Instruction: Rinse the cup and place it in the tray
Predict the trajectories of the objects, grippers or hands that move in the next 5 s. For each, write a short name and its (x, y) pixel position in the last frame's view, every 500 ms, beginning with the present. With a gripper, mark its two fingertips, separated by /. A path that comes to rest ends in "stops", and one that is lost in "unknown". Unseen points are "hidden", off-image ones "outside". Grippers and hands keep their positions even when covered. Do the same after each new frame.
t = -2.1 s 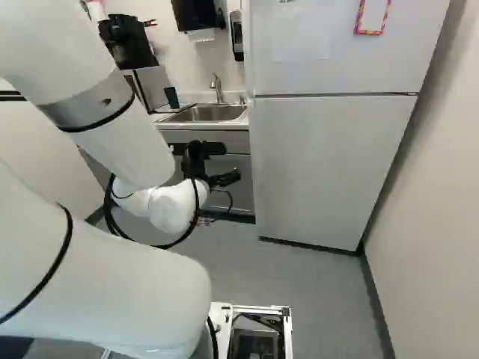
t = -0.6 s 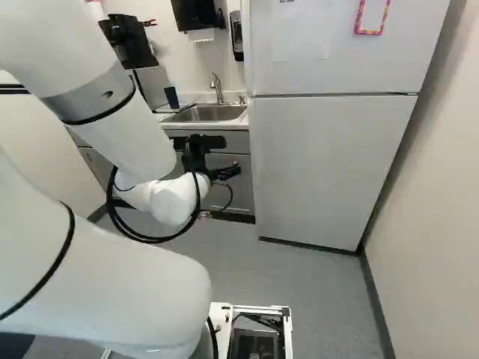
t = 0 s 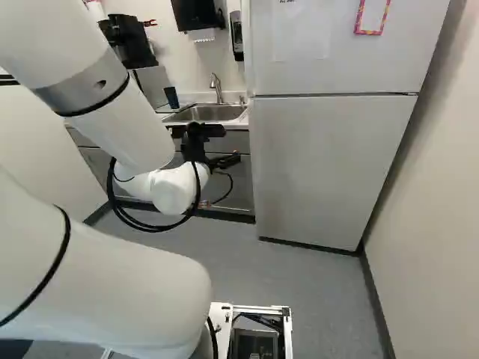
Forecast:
black two-finger gripper: (198, 158)/(239, 157) (198, 147)/(239, 146) (196, 137)/(237, 136) (194, 127)/(236, 126) (192, 117)/(234, 116) (190, 110)/(232, 108) (188, 104)/(230, 101) (186, 98)/(228, 96) (183, 93)/(225, 91) stops

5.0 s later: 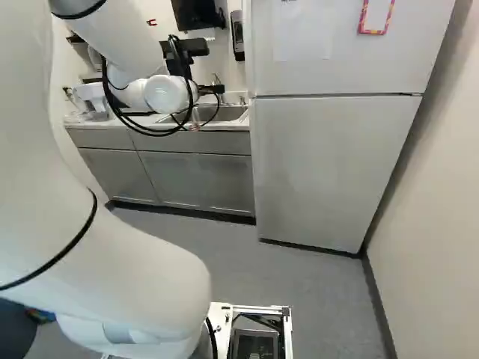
metal faucet lever: (216, 77) (214, 77) (216, 79) (228, 79) (244, 79) (258, 80) (257, 81) (255, 83) stops

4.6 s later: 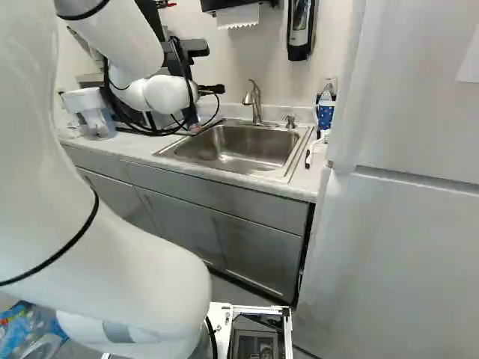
black two-finger gripper: (183, 91)/(224, 88) (188, 85)/(226, 82) (197, 81)/(233, 80) (208, 80)/(242, 79) (219, 81)/(250, 81) (224, 82)/(254, 82) (226, 80)/(256, 80) (229, 78)/(258, 78) (232, 76)/(260, 76) (233, 77)/(262, 77) (234, 77)/(266, 78)

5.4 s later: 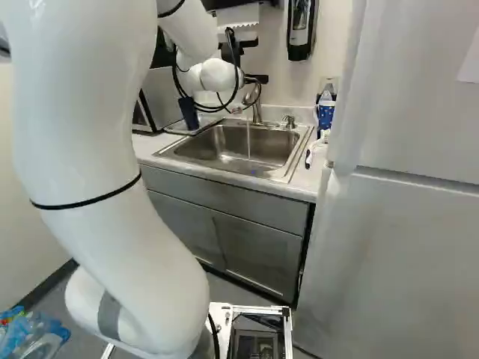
black two-finger gripper: (235, 79)/(268, 79) (233, 85)/(269, 87) (229, 96)/(267, 101) (228, 106)/(266, 112) (225, 109)/(263, 117) (220, 110)/(258, 117) (215, 110)/(253, 117) (205, 111)/(242, 117) (194, 110)/(231, 115) (185, 108)/(220, 111) (179, 104)/(213, 107)

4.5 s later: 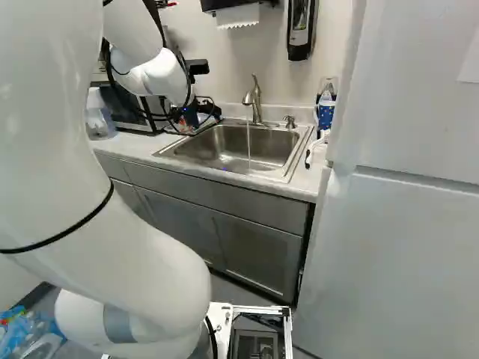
black two-finger gripper: (185, 108)/(220, 111) (179, 104)/(213, 107) (172, 100)/(205, 102) (166, 96)/(198, 97) (168, 98)/(199, 100) (171, 101)/(201, 102) (176, 103)/(204, 104) (180, 106)/(207, 107) (182, 109)/(208, 110) (183, 111)/(207, 112) (185, 111)/(202, 112)

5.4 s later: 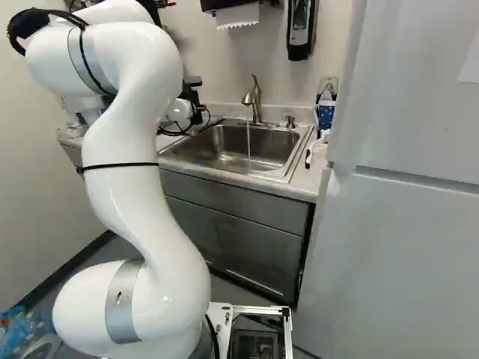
dark blue cup: (194, 108) (200, 103) (208, 105) (212, 114) (217, 120) (223, 124) (230, 128) (240, 129) (243, 128) (244, 127) (248, 127)
black two-finger gripper: (186, 106)/(204, 107) (192, 102)/(210, 102) (200, 103)/(218, 103) (204, 113)/(222, 113) (209, 120)/(227, 120) (215, 123)/(233, 123) (221, 126)/(239, 127) (231, 128)/(249, 129) (234, 127)/(252, 128) (235, 126)/(253, 128) (239, 125)/(256, 128)

